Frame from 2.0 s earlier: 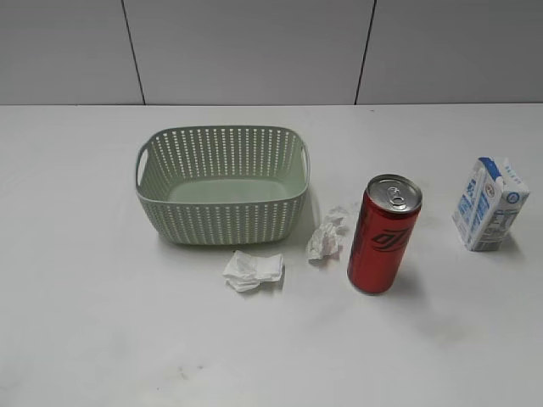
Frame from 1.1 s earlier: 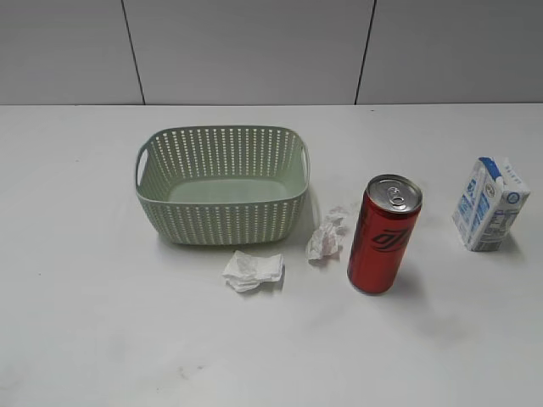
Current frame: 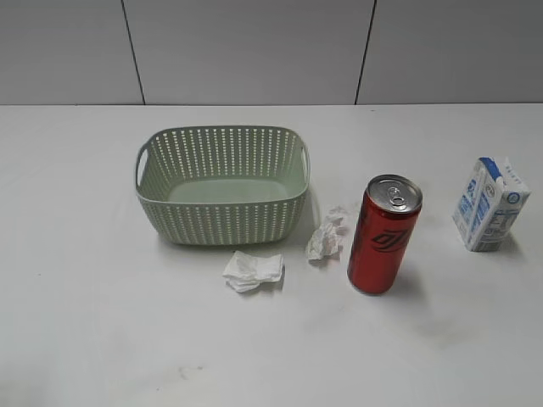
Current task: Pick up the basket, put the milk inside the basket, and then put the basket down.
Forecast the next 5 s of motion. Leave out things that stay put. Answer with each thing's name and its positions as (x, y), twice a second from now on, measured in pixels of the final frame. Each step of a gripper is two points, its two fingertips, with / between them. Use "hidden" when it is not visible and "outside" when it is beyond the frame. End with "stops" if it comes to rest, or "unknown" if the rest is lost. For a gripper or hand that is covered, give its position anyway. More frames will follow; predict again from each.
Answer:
green perforated plastic basket: (222, 185) (222, 185) (222, 185) (222, 185) (222, 185) (226, 186) (231, 181) (222, 159) (190, 250) (183, 274) (185, 271)
robot's left gripper: outside outside (67, 121)/(119, 126) (117, 148)/(162, 152) (135, 186)/(173, 188) (155, 190)/(158, 190) (162, 192)/(162, 191) (137, 162)/(138, 162) (102, 247)/(102, 247) (96, 272)/(96, 272) (96, 272)/(96, 272)
robot's right gripper: outside outside outside outside outside outside outside outside outside outside (517, 155)/outside

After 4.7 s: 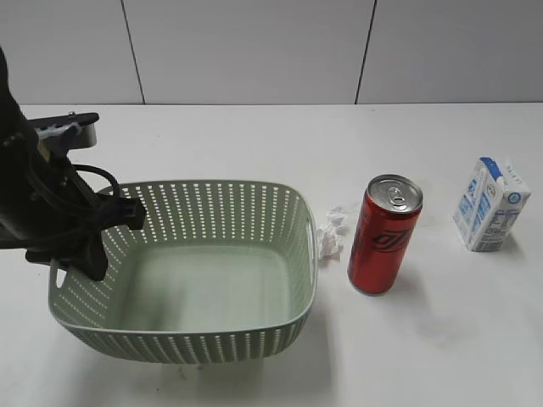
green perforated plastic basket: (185, 271) (186, 271) (186, 271) (187, 271) (187, 270) (191, 264) stops
robot's left gripper: (96, 272)/(96, 272) (96, 272)/(96, 272) (97, 273)/(98, 273) (98, 273)/(99, 273) (98, 273)/(99, 273) (104, 266)/(104, 266) stops
robot's right gripper: outside (479, 164)/(512, 167) (448, 182)/(453, 182) (449, 176)/(450, 176) (530, 97)/outside outside outside outside stops

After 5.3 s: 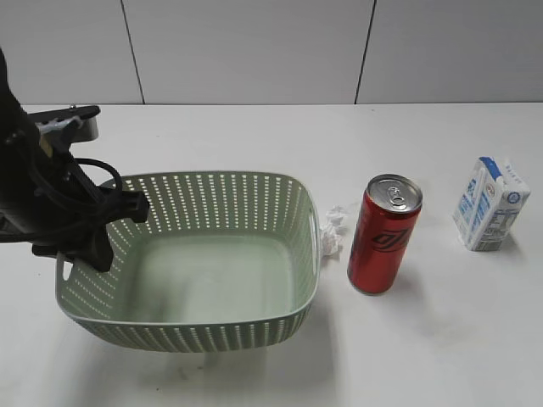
green perforated plastic basket: (190, 261) (189, 262) (190, 262) (192, 261) (192, 261) (191, 263) (191, 263) (195, 256) (198, 253) (199, 255) (194, 258)
blue and white milk carton: (490, 204) (490, 204) (490, 204) (491, 205) (494, 206) (508, 206) (529, 184) (513, 157) (386, 169) (262, 211) (246, 249)
robot's left gripper: (102, 264)/(103, 264) (102, 264)/(102, 264) (102, 264)/(102, 264) (104, 265)/(104, 265) (104, 266)/(104, 266) (104, 266)/(104, 266) (101, 268)/(102, 268) (107, 262)/(107, 262) (114, 259)/(114, 259) stops
robot's right gripper: outside outside (515, 147)/outside (477, 191)/(528, 193) (477, 205)/(512, 206) (487, 217)/(512, 219) (528, 168)/outside outside (358, 123)/(390, 111) (220, 220)/(249, 204) (223, 243)/(250, 226)

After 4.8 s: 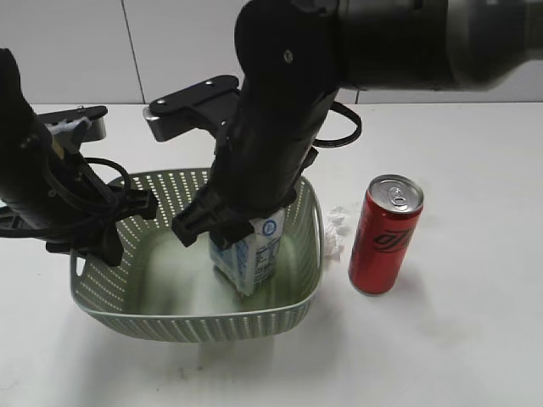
green perforated plastic basket: (199, 254) (190, 263) (185, 265) (186, 268) (185, 270) (183, 275) (184, 277) (185, 276) (190, 265) (196, 208) (219, 166)
blue and white milk carton: (247, 242) (244, 257) (238, 256) (239, 258) (239, 259) (238, 263) (239, 264) (240, 262) (244, 252) (246, 195) (261, 153)
robot's left gripper: (113, 259)/(114, 259) (105, 262)/(106, 262) (99, 266)/(100, 266) (98, 271)/(99, 271) (98, 273)/(98, 273) (94, 279)/(94, 279) (95, 282)/(95, 282) (95, 281)/(96, 281) (98, 277)/(99, 277) (108, 205)/(109, 205) (145, 168)/(145, 168)
robot's right gripper: (221, 242)/(247, 226) (216, 247)/(255, 220) (204, 176)/(254, 149) (378, 98)/(425, 87) (536, 94)/outside outside outside outside (272, 68)/outside outside outside

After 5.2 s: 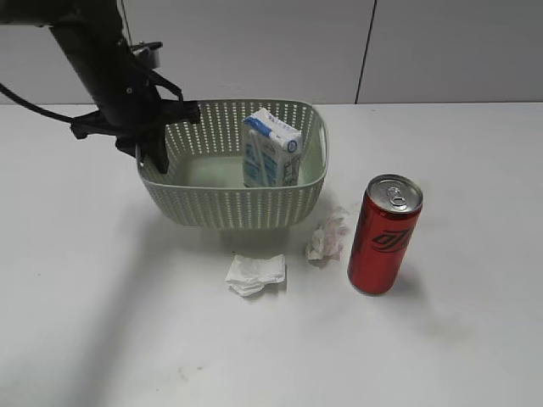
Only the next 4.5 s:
green perforated plastic basket: (233, 164) (239, 169) (244, 174) stops
blue and white milk carton: (271, 152) (275, 157) (279, 163) stops
robot's left gripper: (161, 169)/(162, 169) (176, 177)/(178, 177) (149, 172)/(194, 163) (74, 103)/(123, 99) outside/(3, 47) outside outside outside stops

